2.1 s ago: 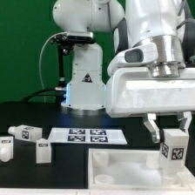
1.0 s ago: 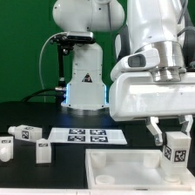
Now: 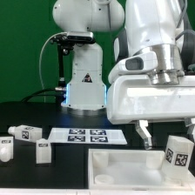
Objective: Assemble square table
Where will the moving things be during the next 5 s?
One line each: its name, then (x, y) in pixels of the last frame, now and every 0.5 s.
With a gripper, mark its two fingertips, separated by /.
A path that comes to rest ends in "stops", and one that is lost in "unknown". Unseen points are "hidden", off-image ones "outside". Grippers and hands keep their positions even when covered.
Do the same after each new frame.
white table leg: (177, 160) (177, 161) (177, 161) (174, 160) (172, 161) (175, 161) (179, 162) (179, 162) (176, 162) (172, 162) (173, 163)
gripper: (155, 147)/(189, 144) (165, 154)/outside (155, 157)/(190, 152) (164, 156)/(182, 154) (165, 155)/(180, 157) (172, 154)/(183, 158) (160, 152)/outside (157, 155)/outside (164, 155)/(186, 154) (167, 154)/(183, 156) (172, 154)/(183, 158)

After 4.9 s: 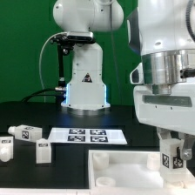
white table leg: (172, 163) (175, 163) (175, 163) (176, 164) (173, 164) (173, 164) (176, 165) stops
gripper: (172, 154)/(183, 158) (159, 154)/(193, 158) (155, 155)/outside (165, 155)/(189, 154) (166, 154)/(183, 156) (170, 153)/(181, 158) (157, 154)/outside (156, 155)/outside (159, 155)/(190, 155) (167, 154)/(185, 156) (171, 154)/(182, 159)

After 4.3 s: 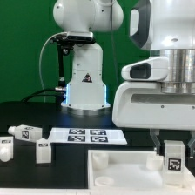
gripper: (166, 155)/(184, 156) (169, 153)/(183, 157) (168, 153)/(184, 160) (156, 153)/outside (156, 155)/outside (167, 154)/(185, 155) (168, 149)/(183, 154) (174, 151)/(181, 157) (166, 153)/outside (158, 156)/outside (165, 156)/outside

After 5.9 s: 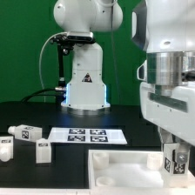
gripper: (171, 155)/(179, 160) (173, 154)/(178, 162) (169, 151)/outside (162, 143)/outside (160, 141)/outside (138, 137)/(174, 141) (109, 128)/(148, 130) (67, 137)/(105, 138) (58, 140)/(95, 140) (32, 135)/(66, 135) (34, 139)/(68, 137)

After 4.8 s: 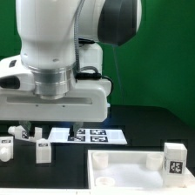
white table leg: (44, 151) (44, 151) (44, 151) (44, 151) (44, 151) (44, 151) (40, 150) (54, 139) (73, 125) (90, 115) (102, 120)
gripper: (34, 135)/(68, 135) (35, 140)/(67, 137) (29, 141)/(61, 141) (30, 136)/(61, 138) (25, 143)/(56, 145) (26, 144)/(56, 148) (31, 145)/(48, 148) (37, 132)/(50, 134) (41, 115)/(56, 116) (85, 104)/(100, 106) (89, 108)/(105, 109)

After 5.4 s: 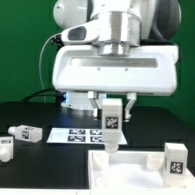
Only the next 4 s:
white table leg: (112, 125) (111, 131) (109, 145) (108, 152) (108, 156) (107, 159) (107, 161) stops
gripper: (104, 119)/(121, 120) (103, 124)/(120, 125) (100, 142)/(117, 143) (100, 146)/(117, 148) (99, 151)/(117, 153) (98, 154)/(115, 156) (91, 153)/(122, 157) (86, 141)/(127, 145) (86, 143)/(126, 146)

